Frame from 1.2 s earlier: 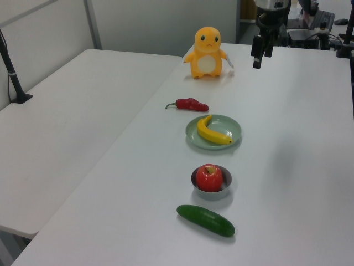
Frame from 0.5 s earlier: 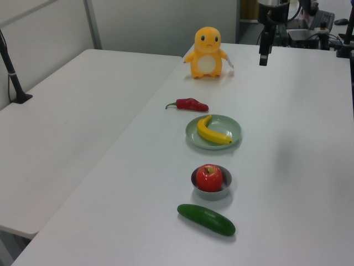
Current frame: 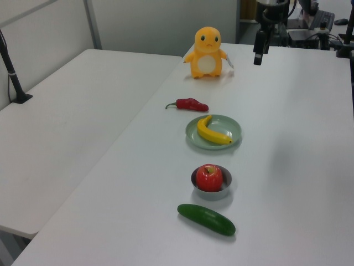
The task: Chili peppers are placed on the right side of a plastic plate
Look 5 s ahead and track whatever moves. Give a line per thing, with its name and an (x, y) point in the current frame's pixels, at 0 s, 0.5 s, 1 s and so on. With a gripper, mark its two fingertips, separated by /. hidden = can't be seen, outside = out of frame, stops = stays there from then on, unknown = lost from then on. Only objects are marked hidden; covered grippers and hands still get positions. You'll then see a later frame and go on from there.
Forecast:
red chili pepper: (190, 105) (190, 105) (190, 105) (190, 105) (190, 105) (190, 105) (189, 103) (200, 101) (214, 103) (221, 109) (222, 111)
gripper: (264, 54)/(257, 64) (241, 57)/(231, 66) (218, 65)/(208, 75) (213, 75)/(203, 87) (210, 91)/(202, 103) (204, 99)/(194, 110) (199, 103)/(195, 108) (204, 96)/(201, 102) (224, 103)/(221, 108) (231, 100)/(225, 112) (238, 89)/(230, 103)

